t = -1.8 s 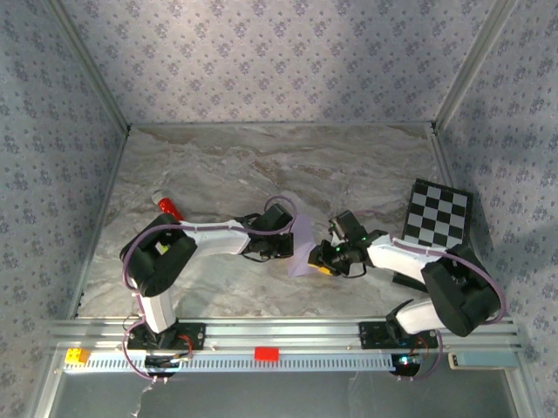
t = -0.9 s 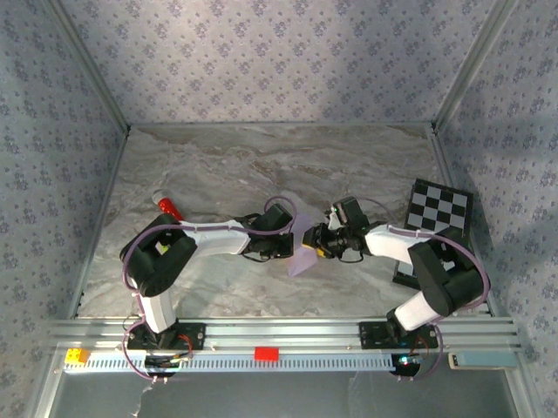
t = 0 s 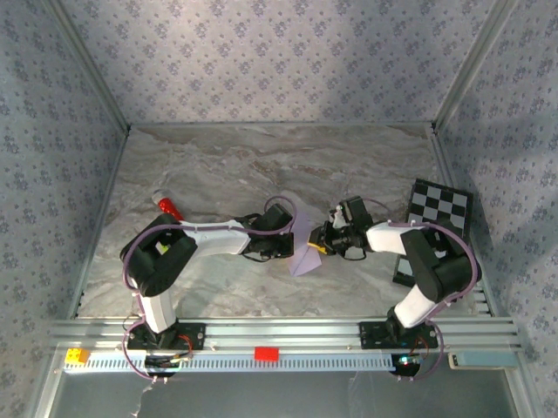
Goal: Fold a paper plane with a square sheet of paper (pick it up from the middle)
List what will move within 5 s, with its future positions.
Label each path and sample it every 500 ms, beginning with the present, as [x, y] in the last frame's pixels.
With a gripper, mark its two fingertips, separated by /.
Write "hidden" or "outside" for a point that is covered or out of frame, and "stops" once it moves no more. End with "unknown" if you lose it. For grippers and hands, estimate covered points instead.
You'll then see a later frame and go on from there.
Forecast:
lilac sheet of paper: [303, 243] [305, 238] [310, 230] [330, 221] hidden [312, 239] [309, 240] [307, 241] [305, 242] [298, 243] [298, 243]
robot's left gripper: [289, 252]/[290, 252] [289, 251]/[291, 251] [275, 236]/[284, 235] [229, 235]/[242, 231] [211, 246]/[226, 240] [207, 247]/[222, 240] [215, 251]/[230, 244] [230, 250]/[245, 244] [237, 247]/[251, 241] [255, 246]/[267, 240] [273, 247]/[285, 242]
robot's right gripper: [308, 242]/[312, 245] [309, 242]/[309, 242] [318, 226]/[318, 226] [335, 220]/[335, 220] [340, 215]/[340, 215] [309, 235]/[311, 234] [297, 235]/[309, 235] [314, 236]/[317, 237] [311, 242]/[313, 243] [303, 243]/[305, 245] [309, 245]/[311, 246]

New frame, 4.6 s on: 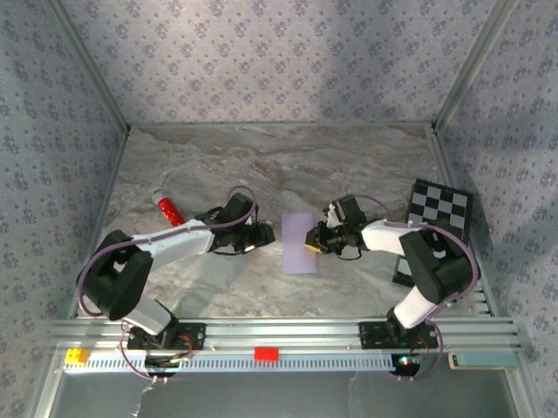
robot's left gripper: [260, 245]/[272, 240] [274, 248]/[286, 244] [278, 251]/[286, 247] [281, 250]/[287, 247] [283, 249]/[288, 246] [283, 248]/[288, 245] [282, 249]/[287, 246] [283, 249]/[286, 248] [285, 246]/[285, 246] [283, 245]/[283, 245] [282, 243]/[282, 243]
robot's right gripper: [305, 243]/[307, 245] [309, 245]/[311, 246] [309, 245]/[311, 246] [309, 245]/[311, 246] [309, 245]/[311, 246] [309, 245]/[311, 246] [309, 245]/[311, 246] [310, 244]/[311, 246] [309, 244]/[312, 246] [312, 234]/[322, 239] [297, 248]/[309, 242]

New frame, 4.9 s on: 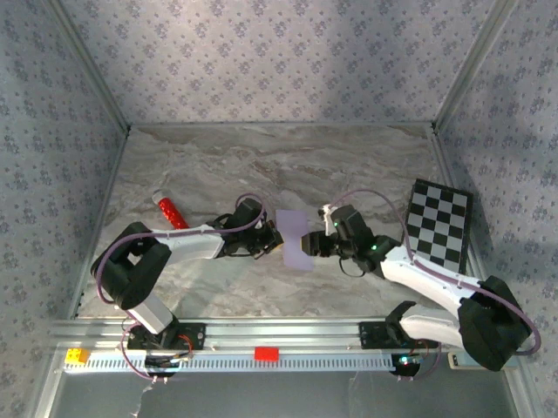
robot's left gripper: [282, 243]/[282, 243] [281, 243]/[282, 243] [281, 242]/[282, 242] [281, 243]/[281, 243] [279, 244]/[280, 243] [270, 239]/[277, 233] [265, 235]/[270, 231] [280, 217]/[284, 215] [290, 222]/[292, 221] [290, 230]/[291, 230] [290, 230]/[291, 230]
robot's right gripper: [303, 241]/[316, 239] [280, 272]/[289, 258] [281, 272]/[289, 257] [285, 264]/[288, 258] [287, 260]/[287, 259] [287, 258]/[287, 258] [292, 253]/[293, 253] [289, 260]/[289, 260] [288, 260]/[288, 260] [292, 255]/[292, 255] [299, 252]/[299, 252]

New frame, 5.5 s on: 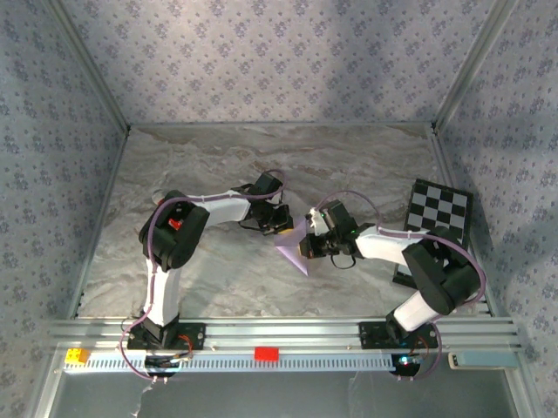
robot's left gripper: [290, 230]/[291, 230] [290, 230]/[291, 230] [290, 230]/[291, 230] [290, 230]/[291, 230] [290, 230]/[291, 230] [290, 230]/[291, 230] [290, 230]/[291, 230] [290, 230]/[291, 230] [290, 230]/[292, 229] [283, 221]/[287, 219] [289, 248]/[289, 248]

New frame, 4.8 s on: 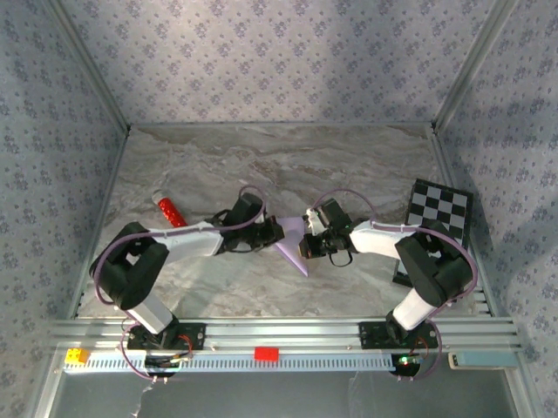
robot's left gripper: [284, 236]/[284, 236] [290, 248]/[290, 248] [289, 250]/[289, 250] [288, 252]/[288, 252] [292, 237]/[294, 235] [292, 230]/[293, 229] [292, 233]/[292, 233] [291, 233]/[292, 233] [290, 226]/[293, 224] [292, 249]/[293, 248] [289, 254]/[290, 254]

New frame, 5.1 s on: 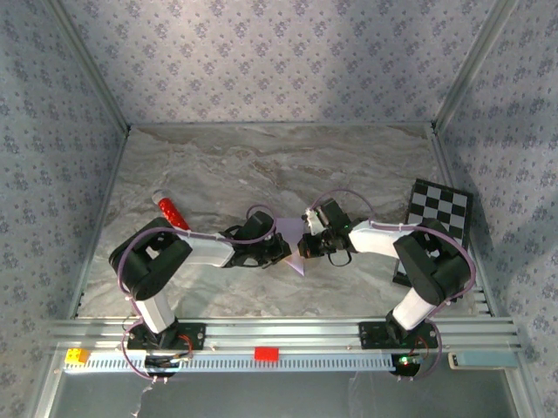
robot's left gripper: [289, 254]/[290, 253] [289, 254]/[290, 254] [289, 254]/[290, 254] [290, 254]/[290, 254] [289, 254]/[290, 254] [289, 254]/[290, 254] [290, 255]/[290, 255] [290, 255]/[290, 255] [288, 254]/[290, 254] [280, 249]/[281, 249] [268, 242]/[269, 241]
robot's right gripper: [300, 251]/[300, 251] [298, 246]/[305, 245] [291, 259]/[291, 259] [292, 268]/[292, 268] [293, 272]/[293, 272] [292, 271]/[292, 271] [299, 281]/[300, 281] [293, 263]/[294, 263] [294, 271]/[294, 271] stops

